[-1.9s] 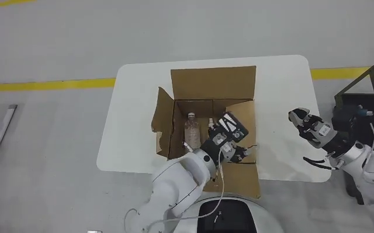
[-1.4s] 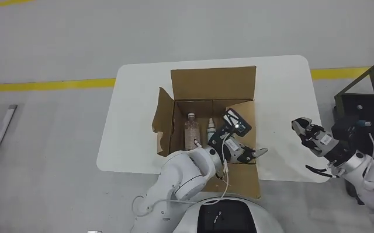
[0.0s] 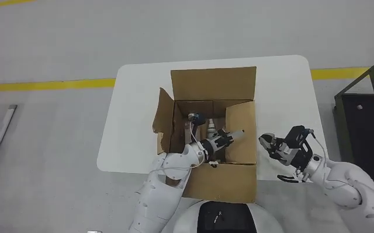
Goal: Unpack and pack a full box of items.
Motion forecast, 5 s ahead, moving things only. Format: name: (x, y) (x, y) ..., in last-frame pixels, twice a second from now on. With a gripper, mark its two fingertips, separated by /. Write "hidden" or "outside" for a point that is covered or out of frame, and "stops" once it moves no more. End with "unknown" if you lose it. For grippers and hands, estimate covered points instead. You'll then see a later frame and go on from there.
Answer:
robot's left gripper: (225, 135)/(244, 132) (231, 131)/(251, 130) (252, 126)/(278, 136) (279, 140)/(313, 159) (278, 146)/(312, 164) (273, 142)/(306, 159) (230, 117)/(263, 133) (196, 118)/(229, 135) (182, 121)/(214, 135) (182, 125)/(212, 140) (186, 129)/(209, 140)
robot's right gripper: (259, 138)/(259, 137) (254, 138)/(254, 138) (278, 130)/(289, 119) (323, 119)/(324, 115) (302, 119)/(306, 116) (290, 119)/(291, 118) (292, 115)/(292, 115) stops

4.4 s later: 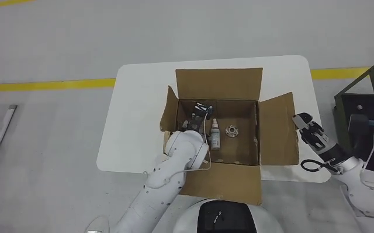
cardboard box: (220, 132) (219, 132) (219, 132) (223, 130) (227, 129) stops
clear plastic bottle: (195, 134) (195, 134) (195, 134) (199, 129) (204, 117) (188, 110) (175, 117) (161, 124) (150, 129) stops
round metal flange: (232, 131) (232, 130) (231, 130) (234, 129) (239, 128) (241, 128) (241, 128) (241, 128) (241, 128) (241, 128) hidden
robot's left gripper: (182, 125)/(213, 140) (186, 129)/(209, 140) (189, 132)/(205, 139) (192, 127)/(207, 134) (196, 117)/(214, 124) (176, 108)/(197, 116) (151, 105)/(174, 109) (136, 125)/(156, 125) (141, 131)/(159, 130) stops
robot's right gripper: (293, 116)/(293, 116) (292, 115)/(292, 115) (292, 115)/(292, 115) (298, 110)/(298, 110) (301, 106)/(301, 106) (313, 113)/(322, 104) (302, 115)/(313, 95) (251, 123)/(251, 123) (252, 123)/(252, 123) (229, 128)/(229, 128) (227, 127)/(227, 127)

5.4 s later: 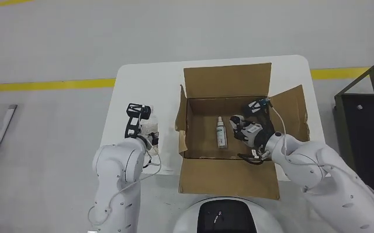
clear plastic bottle: (150, 132) (145, 138) (146, 140) (151, 145) stops
robot's left gripper: (141, 131)/(159, 134) (137, 137)/(153, 142) (137, 136)/(152, 141) (143, 144)/(158, 148) (136, 143)/(165, 150) (133, 141)/(165, 149) stops
robot's right gripper: (229, 122)/(229, 122) (227, 122)/(228, 122) (230, 121)/(230, 121) (230, 121)/(230, 121) (230, 121)/(230, 121) (228, 119)/(228, 118) (222, 121)/(222, 121) (228, 127)/(231, 127) (219, 129)/(235, 129) (216, 135)/(232, 134) (216, 136)/(232, 135)

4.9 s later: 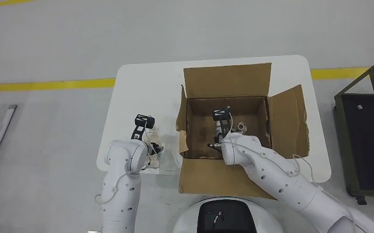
white spray bottle: (220, 133) (221, 133) (223, 131) (230, 128) (232, 129) (225, 134) (215, 134) (217, 134) (219, 132) (220, 132) (220, 129)
robot's right gripper: (216, 136)/(232, 135) (216, 137)/(231, 136) (218, 132)/(227, 131) (235, 119)/(246, 119) (226, 130)/(236, 130) (221, 131)/(237, 130) (216, 131)/(234, 129) (193, 133)/(225, 126) (203, 129)/(235, 124) (208, 132)/(240, 126) (214, 132)/(229, 129)

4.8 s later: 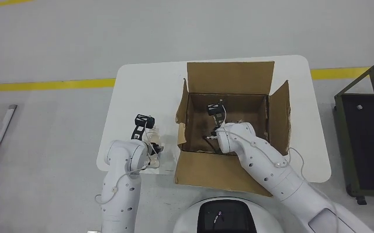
white spray bottle: (220, 132) (221, 125) (222, 118) (243, 115) (258, 118) (266, 116) (323, 106) (332, 118) (310, 143) (307, 149) (305, 149)
robot's right gripper: (209, 133)/(235, 128) (218, 132)/(224, 131) (218, 120)/(225, 120) (239, 116)/(243, 118) (256, 118)/(256, 120) (251, 119)/(250, 120) (301, 99)/(298, 100) (356, 119)/(356, 122) (304, 143)/(311, 143) (293, 147)/(301, 147) (287, 148)/(303, 147)

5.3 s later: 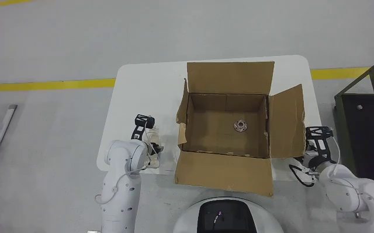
white spray bottle: (304, 149) (279, 150) (279, 150) (279, 150) (279, 150) hidden hidden hidden hidden hidden hidden
robot's right gripper: (286, 145)/(306, 146) (366, 96)/(366, 96) (275, 105)/(275, 104) (249, 119)/(249, 119) (249, 119)/(249, 119) (247, 114)/(248, 114) (241, 120)/(241, 119) (241, 120)/(242, 120) (246, 113)/(247, 113) (237, 120)/(246, 115) (235, 124)/(249, 117)

